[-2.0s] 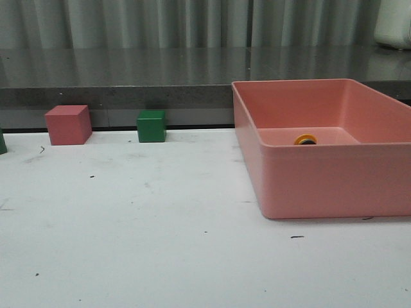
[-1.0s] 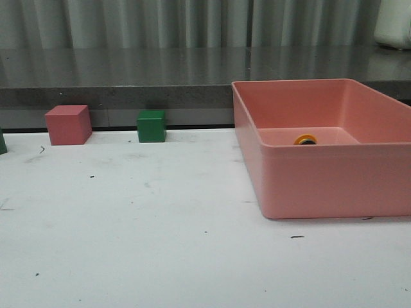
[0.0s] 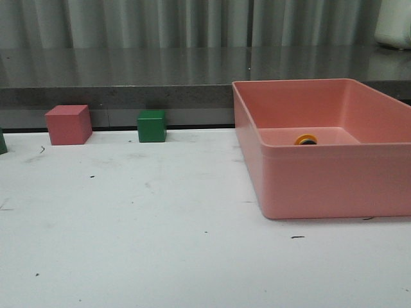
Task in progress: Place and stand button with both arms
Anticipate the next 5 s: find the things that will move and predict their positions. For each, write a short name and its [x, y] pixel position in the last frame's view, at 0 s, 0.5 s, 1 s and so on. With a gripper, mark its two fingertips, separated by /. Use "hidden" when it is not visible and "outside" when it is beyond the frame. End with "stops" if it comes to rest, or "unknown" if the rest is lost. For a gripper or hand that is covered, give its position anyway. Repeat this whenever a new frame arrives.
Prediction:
yellow-capped push button: [310, 155] [310, 155] [310, 155] [310, 155] [310, 155] [310, 153] [310, 93] [301, 37] [99, 74] [86, 164] [113, 187]
robot's right gripper: outside outside outside [394, 23]/outside [304, 94]/[346, 100] [293, 159]/[329, 163] [301, 153]/[325, 155] [282, 35]/[308, 40] [58, 80]/[97, 86] [66, 171]/[99, 171] [95, 195]/[125, 196]

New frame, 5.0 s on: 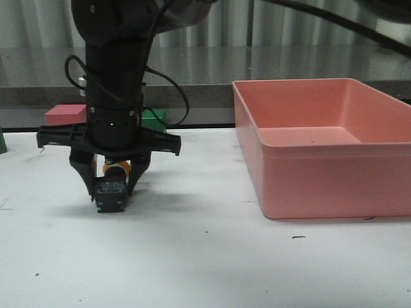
robot's left gripper: outside outside outside outside outside outside outside outside [31, 72]/[92, 67] [72, 161]/[131, 156] [101, 190]/[152, 188]
robot's right gripper: [94, 193]/[124, 194] [81, 169]/[123, 172] [84, 63]/[84, 63] outside outside outside stops

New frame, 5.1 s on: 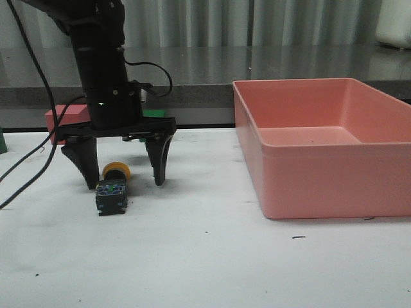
yellow-capped push button: [113, 189] [116, 190] [106, 178] [87, 159] [69, 139] [75, 134] [78, 165] [72, 171] stops
robot's left gripper: [102, 191]/[153, 188] [114, 191]/[142, 189] [112, 185]/[134, 185] [77, 99]/[100, 98] [56, 105]/[79, 103] [74, 123]/[94, 121] [79, 158]/[99, 158] [72, 166]/[93, 168] [66, 172]/[98, 174] [62, 95]/[95, 95] outside

